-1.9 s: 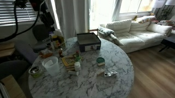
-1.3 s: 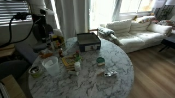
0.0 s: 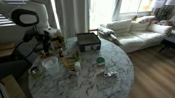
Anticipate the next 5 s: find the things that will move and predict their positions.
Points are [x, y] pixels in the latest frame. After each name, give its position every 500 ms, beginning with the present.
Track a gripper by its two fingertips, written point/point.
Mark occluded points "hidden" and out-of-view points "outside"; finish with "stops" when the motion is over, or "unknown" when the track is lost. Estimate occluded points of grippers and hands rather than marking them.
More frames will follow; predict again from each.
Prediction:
clear plastic container: [51, 66] [51, 66] [52, 66] [53, 67] [53, 68] [53, 67] [54, 64] [54, 62] [54, 62] [55, 62] [57, 61]
gripper: [48, 55]/[47, 50] [49, 61]/[48, 56] [51, 63]/[51, 62] [52, 60]/[52, 60] [51, 62]/[51, 61] [54, 56]/[53, 53] [54, 58]/[53, 54] [55, 57]/[55, 53] [51, 55]/[54, 50] [50, 50]/[55, 45] [51, 58]/[59, 53]

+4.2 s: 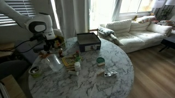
clear plastic container: [54, 63] [56, 61] [58, 61] [57, 61] [57, 61] [54, 62] [52, 64] [49, 65] [48, 65] [49, 65] [50, 65]
gripper: [49, 53]/[53, 48] [51, 52]/[57, 47] [51, 61]/[59, 56] [52, 64]/[61, 59] [53, 66]/[62, 61] [54, 66]/[62, 62] [55, 67]/[60, 63] [53, 62]/[55, 61] [47, 68]/[54, 64] [45, 71]/[55, 65] [47, 72]/[57, 67]

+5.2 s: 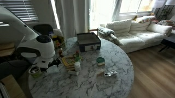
clear plastic container: [50, 65] [49, 62] [48, 61] stops
gripper: [47, 71]/[57, 67] [48, 70]/[57, 66] [48, 71]/[58, 66] [51, 70]/[59, 64] [52, 57]/[58, 50] [46, 53]/[50, 47] [43, 55]/[46, 49] [39, 59]/[39, 53] [38, 59]/[37, 53] [38, 60]/[36, 54] [40, 63]/[38, 58]

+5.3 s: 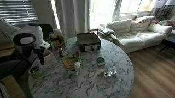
clear plastic container: [47, 61] [48, 61] [50, 61] [50, 60] stops
gripper: [43, 64]/[40, 59] [45, 65]/[42, 60] [46, 65]/[45, 60] [44, 64]/[46, 57] [43, 62]/[48, 55] [44, 61]/[48, 54] [43, 57]/[49, 51] [43, 55]/[51, 51] [45, 56]/[54, 53] [46, 57]/[54, 54] [46, 61]/[55, 56]

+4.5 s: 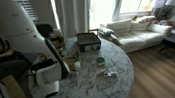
gripper: [46, 57]/[54, 54] [46, 61]/[55, 56] [47, 61]/[55, 55] [48, 61]/[55, 54] [46, 58]/[49, 50] [43, 54]/[45, 47] [34, 53]/[33, 46] [32, 58]/[29, 53] [35, 59]/[32, 54] [44, 60]/[42, 55] [47, 63]/[46, 58]

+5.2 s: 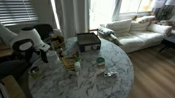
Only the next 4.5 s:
white paper tissue: [45, 63] [44, 63] [44, 63] [44, 62] [44, 58] [43, 50] [46, 51] [49, 52] [50, 52] [51, 52]
gripper: [47, 62]/[47, 59] [46, 63]/[45, 58] [46, 61]/[45, 59] [46, 61]/[46, 60] [45, 57]/[45, 57] [45, 48]/[45, 48] [51, 49]/[51, 49] [51, 50]/[51, 50] [52, 49]/[52, 49] [52, 50]/[52, 50]

